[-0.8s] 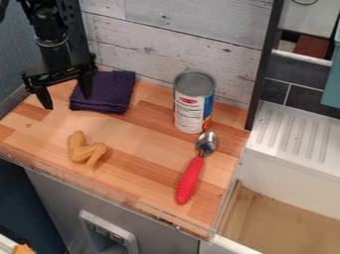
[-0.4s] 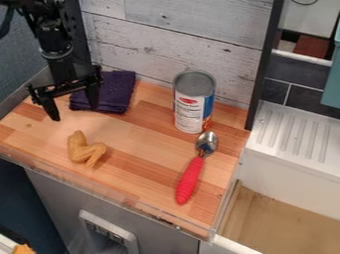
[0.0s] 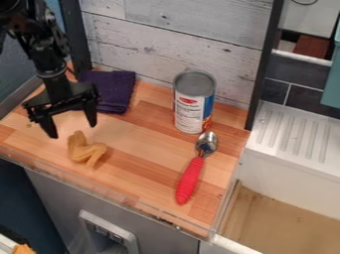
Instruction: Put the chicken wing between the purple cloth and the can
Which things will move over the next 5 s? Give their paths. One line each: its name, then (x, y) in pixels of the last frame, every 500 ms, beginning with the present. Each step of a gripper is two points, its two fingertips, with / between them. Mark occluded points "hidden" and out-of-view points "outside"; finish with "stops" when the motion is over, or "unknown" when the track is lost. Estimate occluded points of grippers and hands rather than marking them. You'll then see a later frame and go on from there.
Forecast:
toy chicken wing: (86, 150) (86, 150) (86, 149) (87, 146) (90, 130) (107, 103) (128, 101) (148, 99) (154, 99) stops
black robot gripper: (55, 138)/(93, 126) (54, 147)/(91, 136) (57, 152)/(89, 143) (65, 150)/(89, 142) (69, 138)/(91, 127) (86, 113)/(103, 100) (107, 111)/(121, 99) (128, 108)/(140, 97) (134, 110)/(147, 95) (134, 112)/(150, 93) (133, 108)/(150, 90)

